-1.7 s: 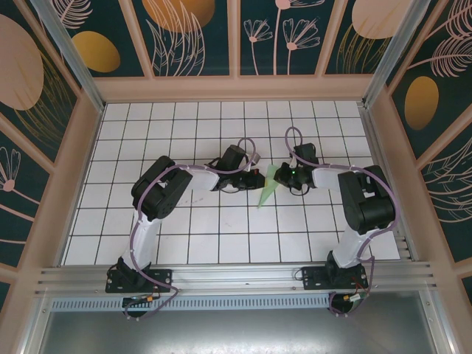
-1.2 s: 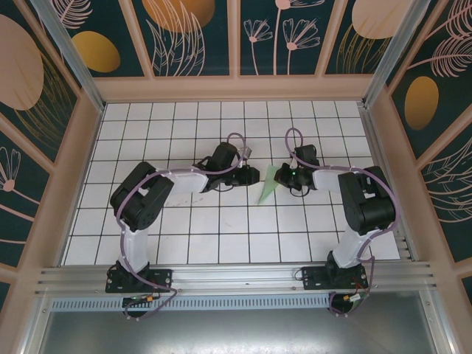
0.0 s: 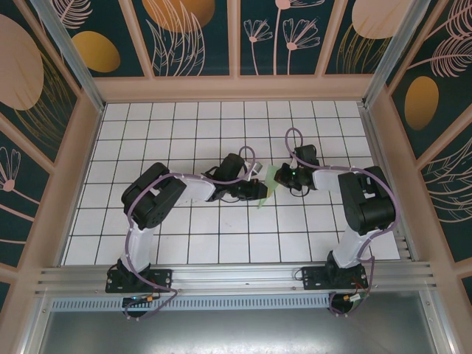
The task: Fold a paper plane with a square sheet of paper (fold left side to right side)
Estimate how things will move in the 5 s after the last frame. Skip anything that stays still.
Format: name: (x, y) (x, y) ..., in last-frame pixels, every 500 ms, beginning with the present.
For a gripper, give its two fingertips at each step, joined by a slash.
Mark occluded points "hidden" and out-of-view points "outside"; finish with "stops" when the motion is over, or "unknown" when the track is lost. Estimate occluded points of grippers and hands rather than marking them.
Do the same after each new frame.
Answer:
robot's left gripper: (267, 195)/(269, 195) (265, 199)/(268, 199) (265, 200)/(266, 200) (265, 200)/(266, 200) (265, 200)/(266, 200) (265, 200)/(266, 200) (265, 200)/(266, 200) (265, 200)/(266, 200) (252, 192)/(252, 192) (272, 193)/(273, 193) (265, 194)/(266, 194)
robot's right gripper: (276, 179)/(277, 179) (276, 179)/(277, 179) (278, 173)/(278, 173) (270, 184)/(270, 184) (269, 185)/(270, 185) (274, 183)/(274, 183) (284, 173)/(284, 174) (290, 167)/(290, 167) (280, 172)/(280, 172) (275, 174)/(276, 174) (276, 173)/(278, 174)

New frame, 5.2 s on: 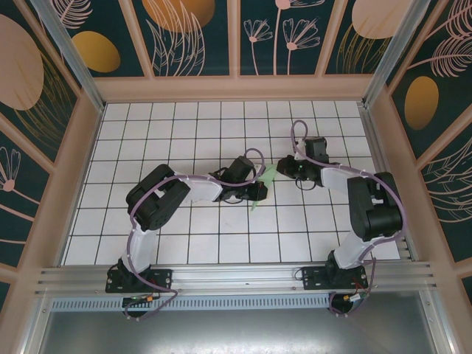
robot's left gripper: (265, 194)/(266, 194) (265, 194)/(266, 194) (263, 191)/(264, 191) (266, 192)/(268, 192) (261, 199)/(263, 199) (257, 202)/(259, 203) (251, 210)/(252, 211) (246, 195)/(248, 195) (259, 193)/(261, 194) (255, 199)/(258, 200) (234, 169)/(246, 171)
robot's right gripper: (277, 167)/(278, 167) (270, 165)/(271, 166) (270, 169)/(271, 169) (270, 169)/(271, 169) (270, 169)/(271, 170) (270, 169)/(271, 170) (270, 169)/(271, 170) (270, 169)/(271, 170) (270, 169)/(270, 169) (277, 158)/(283, 161) (267, 163)/(283, 169)

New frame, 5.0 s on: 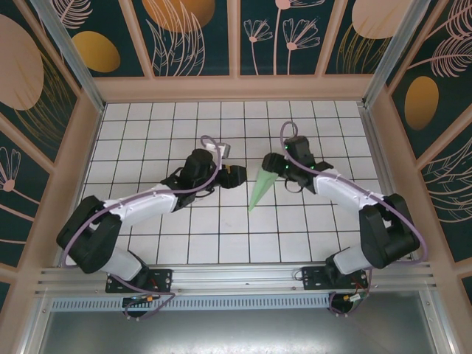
green paper plane: (263, 184) (260, 188) (257, 193) (254, 198) (254, 198) (254, 198) (256, 171) (260, 153) stops
robot's left gripper: (234, 169)/(247, 171) (217, 167)/(233, 167) (196, 161)/(217, 158) (192, 163)/(213, 160) (188, 162)/(212, 159) (188, 163)/(212, 159) (183, 164)/(208, 160) (185, 167)/(209, 165) (184, 168)/(209, 167) (178, 166)/(203, 162) (140, 153)/(165, 143)
robot's right gripper: (267, 162)/(283, 168) (265, 184)/(272, 187) (251, 176)/(251, 176) (263, 198)/(269, 200) (250, 194)/(263, 196) (249, 205)/(257, 206) (255, 189)/(256, 189) (264, 153)/(264, 153) (263, 159)/(264, 159) (260, 152)/(271, 152) (308, 146)/(333, 151)

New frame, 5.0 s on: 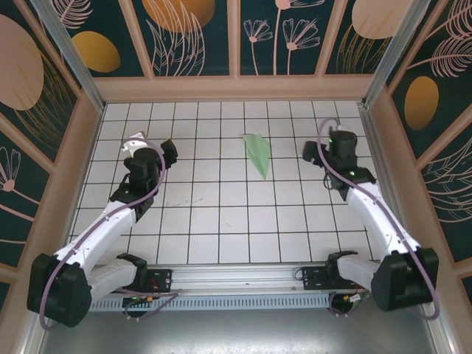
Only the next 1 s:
robot's left gripper: (140, 153)/(165, 142) (125, 169)/(150, 157) (120, 175)/(147, 166)
robot's right gripper: (310, 146)/(334, 151) (329, 167)/(351, 177) (329, 170)/(351, 178)

